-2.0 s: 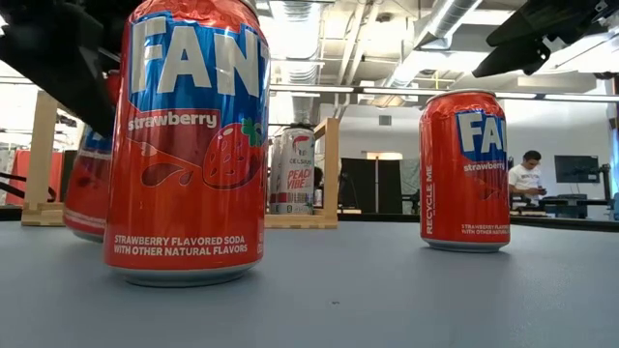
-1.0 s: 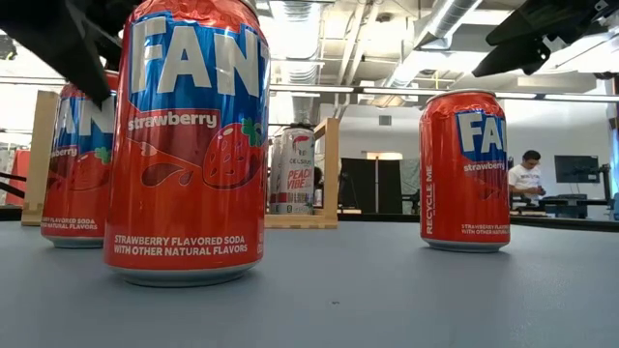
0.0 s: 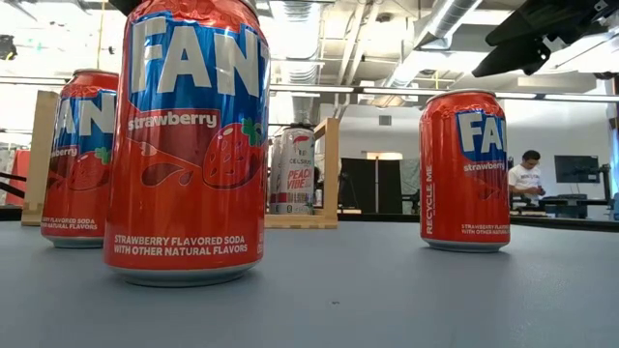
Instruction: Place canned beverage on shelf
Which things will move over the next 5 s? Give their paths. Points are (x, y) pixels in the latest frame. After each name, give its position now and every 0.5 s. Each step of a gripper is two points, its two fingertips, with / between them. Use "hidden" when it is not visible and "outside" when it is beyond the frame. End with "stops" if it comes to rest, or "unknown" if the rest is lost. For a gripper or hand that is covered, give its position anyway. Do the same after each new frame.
red Fanta strawberry can: (90, 159) (90, 159) (90, 159) (90, 159) (93, 159) (95, 159) (119, 132) (141, 70) hidden hidden hidden
left gripper: (108, 0)/(147, 27) (100, 16)/(139, 41) (87, 40)/(130, 58) (79, 38)/(128, 60) (85, 89)/(125, 92) (84, 87)/(126, 93) (107, 58)/(144, 68) (135, 7)/(165, 18) (142, 42)/(169, 51) (149, 76)/(173, 81) (153, 84)/(177, 89)
right gripper: (486, 41)/(473, 74) (486, 41)/(473, 74) (485, 41)/(472, 74) (483, 42)/(471, 74) (483, 42)/(471, 74) (483, 42)/(471, 74) (484, 44)/(472, 76) (485, 47)/(472, 77) (486, 52)/(473, 80) (487, 56)/(474, 81) (475, 68)/(466, 85)

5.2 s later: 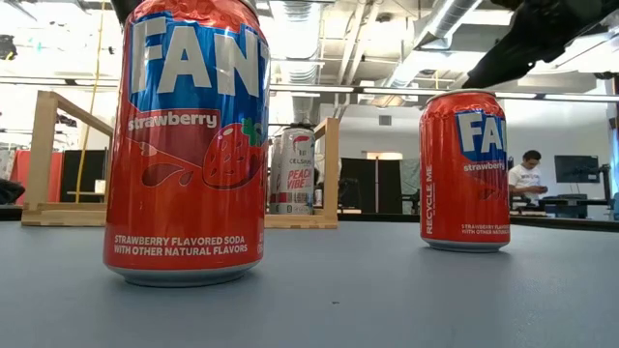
left gripper: (155, 85)/(178, 90) (145, 112)/(170, 115) (137, 134)/(164, 136) (138, 137)/(164, 138) (138, 137)/(164, 138) (138, 137)/(165, 138) (139, 136)/(166, 137) (137, 133)/(170, 133) (144, 107)/(182, 109) (164, 93)/(200, 97) (187, 97)/(221, 101)
right gripper: (468, 74)/(461, 87) (463, 80)/(458, 88) (458, 84)/(455, 89) (458, 84)/(455, 89) (458, 84)/(455, 89) (458, 84)/(455, 89) (458, 84)/(455, 89) (458, 84)/(455, 89) (457, 84)/(454, 88) stops

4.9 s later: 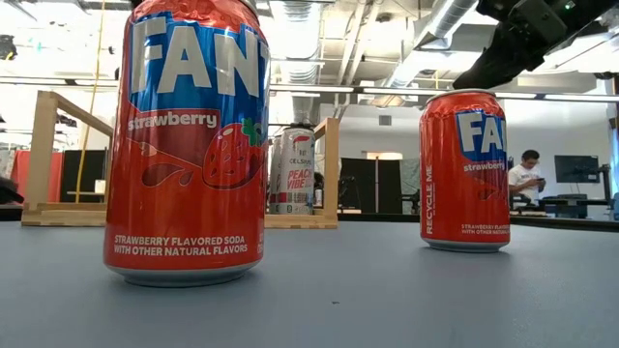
left gripper: (184, 95)/(218, 99) (200, 108)/(232, 111) (198, 114)/(230, 116) (192, 116)/(224, 118) (184, 115)/(216, 117) (177, 114)/(208, 116) (162, 114)/(193, 116) (150, 122)/(181, 124) (145, 130)/(176, 132) (142, 132)/(173, 133) (138, 133)/(169, 134)

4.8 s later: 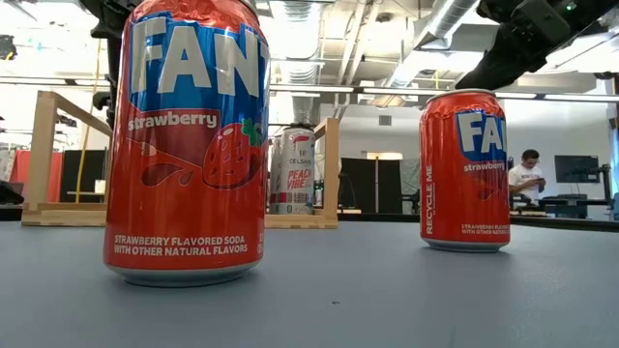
red Fanta strawberry can: (190, 141) (190, 141) (190, 141) (190, 141) (190, 141) (190, 141) (190, 141) (190, 141) (190, 141) (163, 135) (146, 143)
right gripper: (458, 84)/(455, 89) (448, 61)/(447, 66) (439, 37)/(440, 43) outside outside outside outside (193, 0)/(239, 40) (183, 0)/(233, 41) (149, 0)/(206, 51) (125, 13)/(186, 72)

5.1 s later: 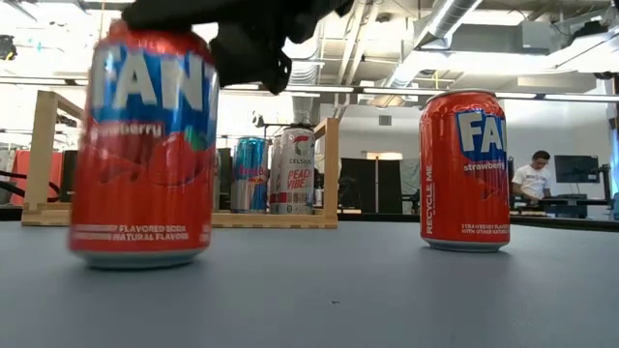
red Fanta strawberry can: (146, 147) (169, 161) (173, 162) (179, 163) (177, 160) stops
left gripper: outside outside outside outside outside outside outside outside (212, 66)/(215, 73) (187, 73)/(191, 81) (182, 72)/(186, 81)
right gripper: (124, 17)/(184, 77) (143, 69)/(197, 108) (149, 74)/(203, 112) (176, 67)/(218, 102) (228, 9)/(242, 56) outside outside outside outside outside outside

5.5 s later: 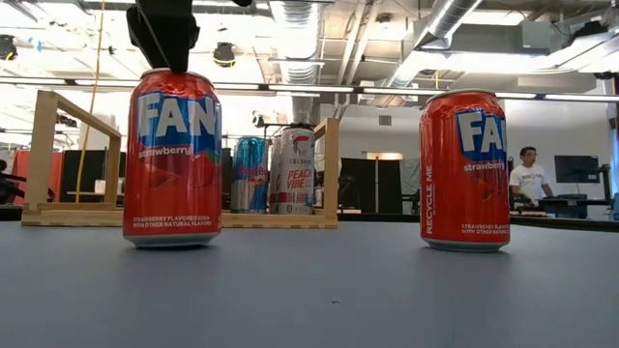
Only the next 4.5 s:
left gripper: (178, 72)/(181, 80) (170, 70)/(174, 78) (166, 68)/(171, 75) (181, 63)/(185, 68) (195, 57)/(198, 61) (197, 53)/(200, 57) (197, 52)/(200, 57) (194, 62)/(196, 71) (190, 73)/(192, 85) (179, 107)/(182, 104)

